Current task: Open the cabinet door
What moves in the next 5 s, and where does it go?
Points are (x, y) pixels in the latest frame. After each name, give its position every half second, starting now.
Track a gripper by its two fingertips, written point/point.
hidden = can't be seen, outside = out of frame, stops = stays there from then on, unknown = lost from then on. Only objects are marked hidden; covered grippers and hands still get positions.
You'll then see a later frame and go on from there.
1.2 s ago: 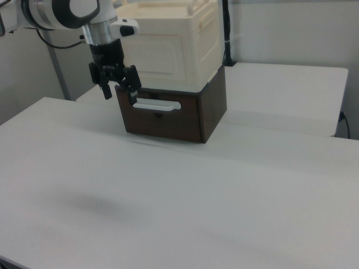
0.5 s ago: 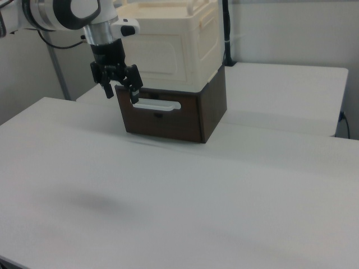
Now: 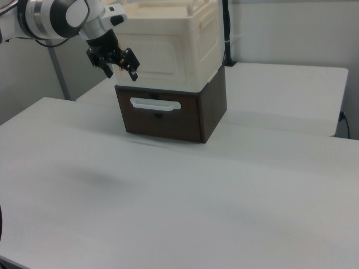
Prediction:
cream cabinet door with copper handle: (150, 58) (150, 58) (150, 58) (150, 58) (150, 58) (150, 58) (150, 59) (148, 61) (147, 64) (147, 67) (152, 70)
gripper: (135, 79)/(112, 77) (136, 60)/(114, 59) (130, 51)/(108, 52) (126, 48)/(107, 50) (125, 48)/(109, 50) (122, 51)/(114, 52) (119, 52)/(116, 52) (116, 56)/(113, 57) (121, 72)/(106, 72) (119, 63)/(96, 64) (105, 43)/(80, 42)

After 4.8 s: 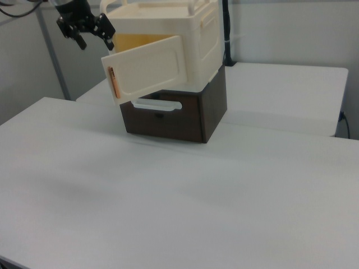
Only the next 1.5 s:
cream cabinet door with copper handle: (147, 69) (160, 72) (173, 75) (187, 77)
gripper: (111, 49)/(86, 48) (103, 50)/(78, 49) (129, 60)/(105, 58) (126, 86)/(102, 83)

